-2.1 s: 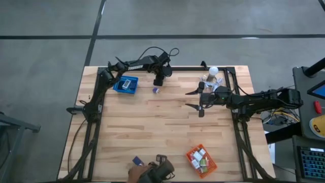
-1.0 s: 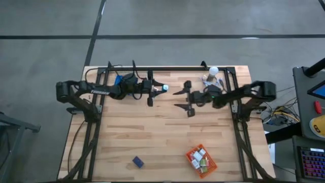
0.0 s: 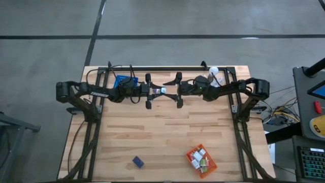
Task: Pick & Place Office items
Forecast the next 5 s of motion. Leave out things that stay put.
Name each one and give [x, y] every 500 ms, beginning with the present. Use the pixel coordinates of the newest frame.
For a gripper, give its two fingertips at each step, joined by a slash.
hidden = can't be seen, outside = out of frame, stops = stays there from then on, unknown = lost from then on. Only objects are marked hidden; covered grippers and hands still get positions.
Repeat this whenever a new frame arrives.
small teal bottle with white cap: [163, 90] [163, 90] [162, 89] [162, 90] [162, 91] [161, 97] [162, 110] [174, 126] [187, 141] [198, 153] [206, 162]
robot's left gripper: [165, 89]/[165, 93] [165, 89]/[165, 93] [165, 89]/[165, 93] [165, 89]/[165, 94] [165, 90]/[165, 94] [161, 92]/[160, 103] [155, 101]/[154, 111] stops
robot's right gripper: [163, 94]/[163, 85] [163, 94]/[163, 85] [162, 93]/[162, 89] [161, 95]/[161, 91] [161, 95]/[161, 91] [161, 97]/[161, 93] [162, 112]/[161, 108] [171, 128]/[171, 124] [188, 143]/[188, 139] [199, 152]/[200, 148] [206, 165]/[207, 161]

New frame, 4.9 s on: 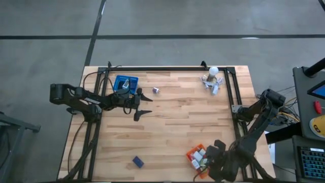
robot's left gripper: [153, 102]/[152, 112] [153, 101]/[153, 111] [153, 101]/[153, 111] [153, 101]/[153, 111] [153, 99]/[154, 109] [153, 92]/[153, 102] [152, 90]/[151, 99] [155, 86]/[153, 94] stops
robot's right gripper: [205, 163]/[206, 159] [208, 167]/[208, 163] [208, 165]/[209, 161] [206, 166]/[207, 160] [201, 163]/[203, 154] [190, 139]/[193, 130] [185, 137]/[187, 128] [185, 135]/[186, 125] stops

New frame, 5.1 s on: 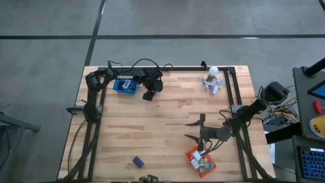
small purple bottle with white cap: [156, 90] hidden [162, 93] [164, 94] [167, 96] stops
robot's left gripper: [156, 87]/[154, 94] [155, 88]/[154, 91] [159, 91]/[158, 94] [165, 92]/[165, 96] [168, 96]/[167, 101] stops
robot's right gripper: [184, 135]/[185, 126] [184, 135]/[185, 126] [185, 134]/[185, 125] [186, 127]/[187, 118] [178, 114]/[179, 105] [169, 106]/[170, 98] [170, 105]/[172, 95] [168, 102]/[170, 92] [165, 103]/[167, 94] [166, 101]/[167, 95] [166, 100]/[166, 96]

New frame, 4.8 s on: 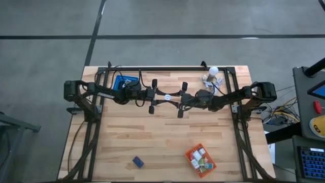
small purple bottle with white cap: [168, 98] [167, 97] [170, 107] [174, 117] [178, 128] hidden hidden hidden hidden hidden [204, 155]
robot's left gripper: [169, 96]/[169, 101] [169, 97]/[169, 101] [168, 100]/[167, 105] [164, 103]/[161, 114] [160, 105]/[158, 116] stops
robot's right gripper: [166, 100]/[167, 96] [165, 101]/[166, 96] [165, 102]/[165, 97] [165, 105]/[166, 101] [176, 130]/[176, 125] [195, 149]/[195, 144] [203, 161]/[203, 156] [205, 160]/[205, 155] [202, 165]/[202, 155] [193, 160]/[192, 149] [191, 143]/[188, 134]

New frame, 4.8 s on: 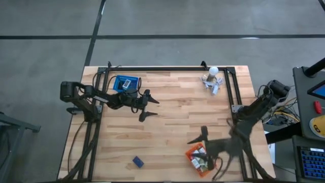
small dark blue box: [138, 162] [138, 162] [138, 162] [138, 162] [138, 162] hidden hidden hidden hidden [144, 131] [140, 117]
robot's left gripper: [159, 104]/[158, 114] [159, 111]/[156, 122] [155, 123]/[152, 134] [139, 143]/[134, 155] [139, 150]/[132, 160] [142, 156]/[135, 166] [144, 157]/[138, 167] [143, 157]/[139, 165] [143, 157]/[140, 162] [150, 144]/[148, 149] [140, 112]/[141, 117]
robot's right gripper: [190, 154]/[188, 144] [205, 131]/[203, 121] [212, 127]/[210, 117] stops

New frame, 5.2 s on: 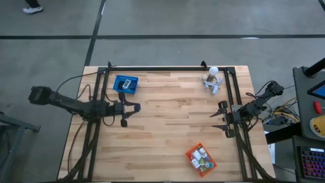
small dark blue box: [137, 107] [135, 89] [130, 85] hidden hidden hidden hidden hidden hidden hidden hidden
robot's left gripper: [139, 106]/[140, 111] [136, 88]/[138, 93] [133, 80]/[135, 84] [133, 78]/[135, 82] [133, 77]/[134, 81] [133, 78]/[134, 81] [132, 78]/[134, 81] [129, 80]/[131, 83] [128, 83]/[130, 86] [127, 83]/[130, 86] [127, 79]/[132, 86]

